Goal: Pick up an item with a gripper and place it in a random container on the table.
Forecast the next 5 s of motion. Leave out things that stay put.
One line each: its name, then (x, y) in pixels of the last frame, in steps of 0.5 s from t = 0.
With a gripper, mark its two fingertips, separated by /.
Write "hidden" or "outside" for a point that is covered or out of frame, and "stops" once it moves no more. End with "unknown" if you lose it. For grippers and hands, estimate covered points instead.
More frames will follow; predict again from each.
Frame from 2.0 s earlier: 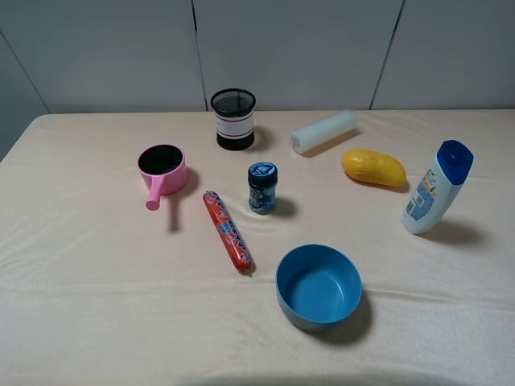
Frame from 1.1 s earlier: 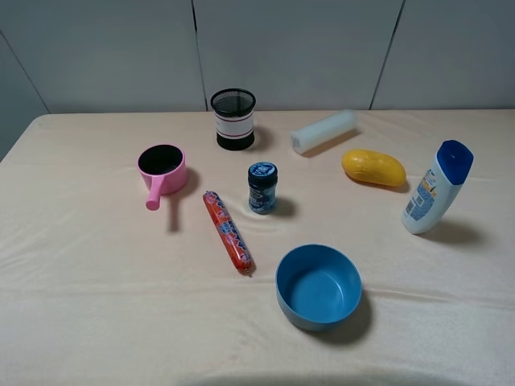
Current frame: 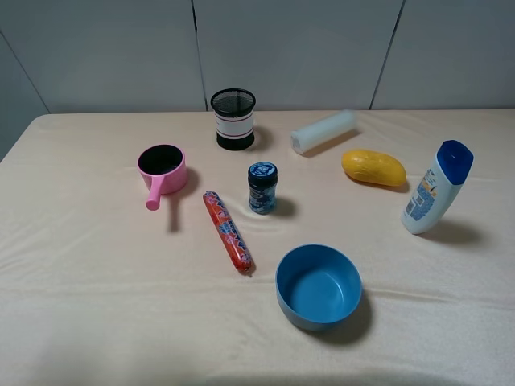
black robot gripper: outside outside (56, 124)/(0, 119) (111, 127)/(51, 123) (196, 145)/(144, 125) (262, 167)/(223, 146) (279, 163)/(234, 139) (278, 181)/(236, 157) (266, 196)/(228, 168) (269, 200)/(235, 171) (272, 206)/(239, 175)

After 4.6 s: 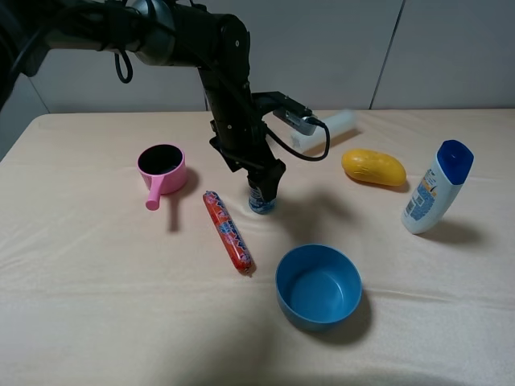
small blue jar with dark lid: (262, 188) (262, 188) (262, 188) (263, 189) (263, 190) (267, 177) (263, 155) (253, 133) (231, 113) (182, 96) (156, 92)
black robot gripper: (270, 200)/(236, 170) (273, 207)/(240, 175) (276, 213)/(244, 180) (275, 212)/(251, 186) (272, 208)/(253, 188) (277, 196)/(257, 176) (273, 174)/(252, 153) (264, 151)/(242, 130) (242, 130)/(219, 110) (195, 112)/(171, 96) (169, 109)/(145, 93)

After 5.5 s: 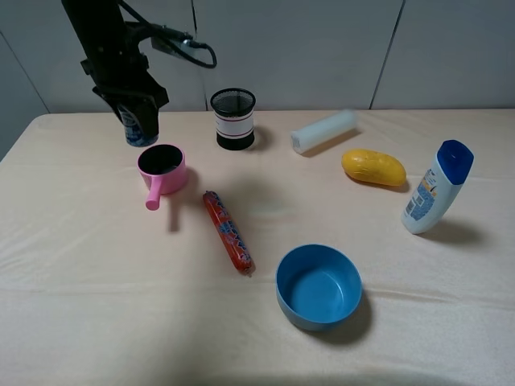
small blue jar with dark lid: (137, 120) (146, 133) (153, 144) (156, 151) (157, 158) (160, 164) stops
black robot gripper: (150, 137)/(128, 120) (159, 148)/(137, 132) (165, 157)/(144, 141) (168, 162)/(147, 146) (169, 166)/(148, 151) (176, 167)/(142, 149) (172, 166)/(134, 149) (160, 148)/(117, 131) (133, 122)/(81, 104) (87, 109)/(33, 90) (10, 121)/(0, 101)

